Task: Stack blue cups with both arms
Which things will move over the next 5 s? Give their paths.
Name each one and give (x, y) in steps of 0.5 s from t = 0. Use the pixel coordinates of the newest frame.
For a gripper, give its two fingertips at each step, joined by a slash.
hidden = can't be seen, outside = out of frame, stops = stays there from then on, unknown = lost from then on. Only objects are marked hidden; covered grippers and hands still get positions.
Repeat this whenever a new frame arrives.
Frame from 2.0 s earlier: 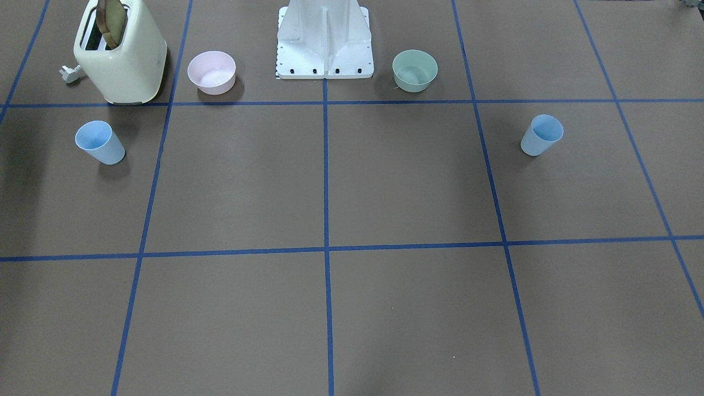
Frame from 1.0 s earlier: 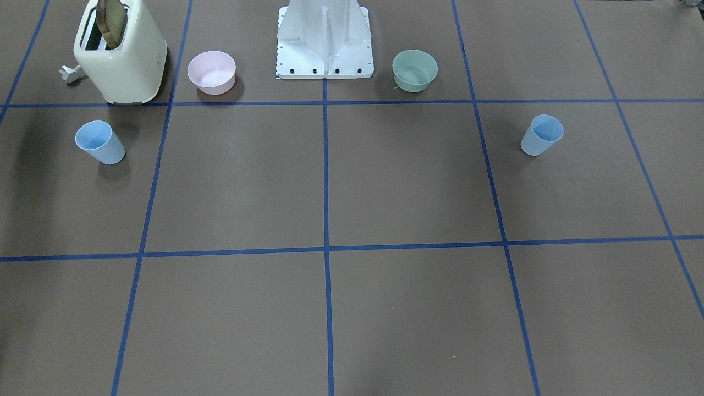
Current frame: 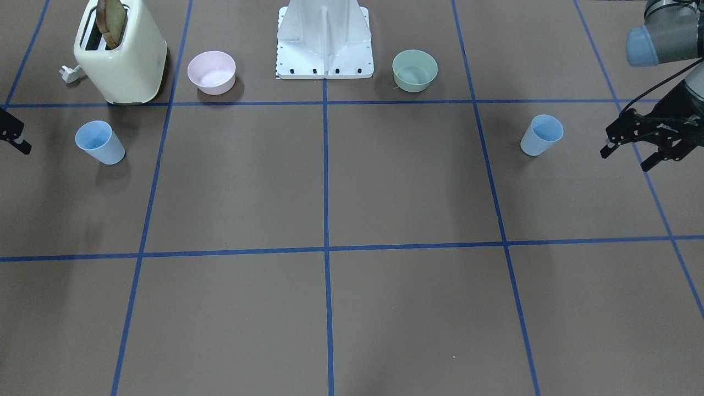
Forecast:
light blue cup: (541, 135) (541, 135) (541, 135) (541, 135) (541, 135) (541, 135) (528, 134) (503, 132) (479, 131) (448, 130) (412, 131)
robot's left gripper: (643, 168)/(605, 156) (613, 167)/(576, 155) (600, 154)/(567, 141) (587, 150)/(554, 137) (578, 148)/(547, 135) (576, 147)/(548, 136) (561, 145)/(552, 142) (548, 142)/(547, 141) (512, 139)/(511, 138) (457, 136)/(455, 136) (424, 136)/(423, 136)
robot's right gripper: (28, 152)/outside (32, 150)/outside (32, 150)/outside (33, 150)/outside (33, 151)/outside (33, 152)/outside (33, 152)/outside (37, 150)/outside (52, 154)/(11, 163) (81, 156)/(41, 164) (89, 145)/(51, 154)

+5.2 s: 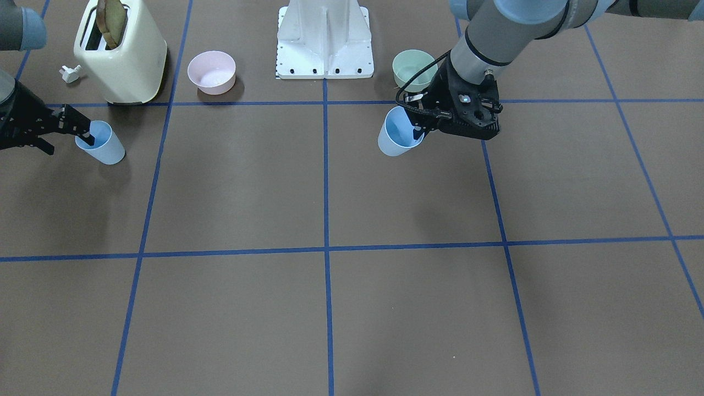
light blue cup: (399, 131) (395, 131) (389, 133) (377, 139) (355, 151) (332, 164) (329, 165) (325, 166) stops
light blue cup: (101, 143) (101, 143) (101, 143) (99, 140) (94, 154) (87, 173) (91, 177) (95, 181) (105, 184) (171, 177) (222, 171)
robot's left gripper: (420, 137)/(418, 137) (416, 138)/(415, 138) (412, 139)/(410, 139) (396, 145)/(395, 145) (369, 154)/(368, 154) (348, 170)/(347, 170) (346, 173)/(345, 173) (341, 172)/(339, 172) (371, 170)/(336, 164) (487, 175)/(446, 162) (595, 184)/(552, 168)
robot's right gripper: (92, 143)/(55, 152) (100, 141)/(63, 150) (93, 146)/(81, 149) (87, 145)/(85, 145) (79, 160)/(78, 160) (66, 185)/(64, 185) (62, 192)/(61, 192) (62, 193)/(60, 193) (88, 189)/(86, 190) (196, 174)/(195, 174) (277, 149)/(276, 149)

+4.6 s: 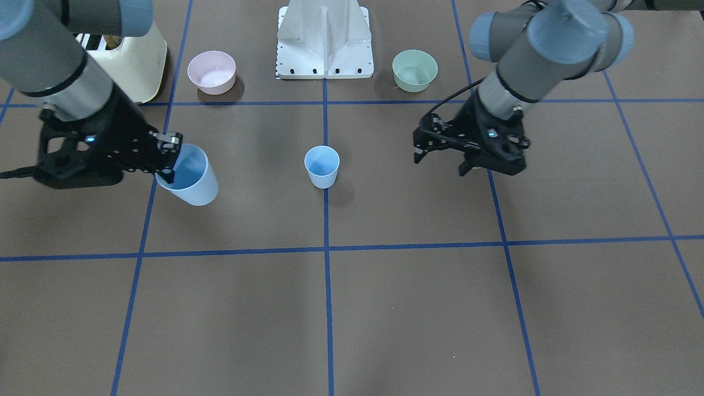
light blue cup: (189, 175) (234, 169) (279, 164) (324, 158) (324, 158) (323, 156) (322, 153) (323, 157) (323, 161) stops
robot's left gripper: (521, 178)/(479, 164) (620, 183)/(576, 167) (663, 177)/(620, 160) (669, 176)/(626, 160) (670, 177)/(627, 161) (670, 178)/(627, 162) stops
robot's right gripper: (225, 167)/(223, 167) (291, 148)/(289, 148) (307, 153)/(306, 153) (309, 158)/(307, 158) (307, 157)/(306, 157) (309, 154)/(308, 154) (307, 152)/(306, 152) (307, 151)/(306, 151) (315, 148)/(300, 149) (319, 145)/(284, 148) (249, 179)/(198, 184)

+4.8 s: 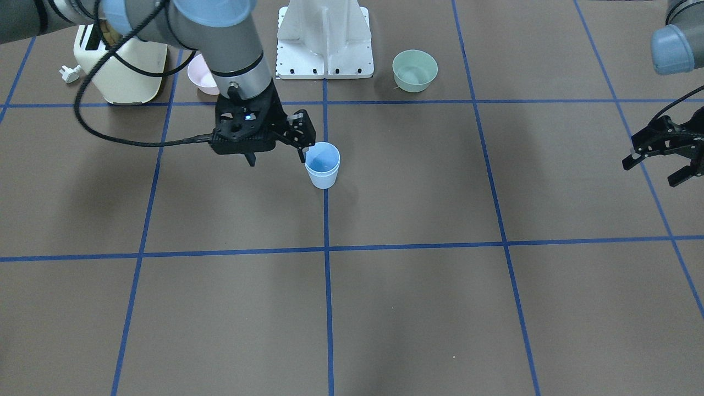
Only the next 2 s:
robot's left gripper: (669, 182)/(626, 166) (698, 186)/(654, 170) outside outside outside
robot's right gripper: (298, 160)/(251, 164) (150, 204)/(94, 211) outside outside outside

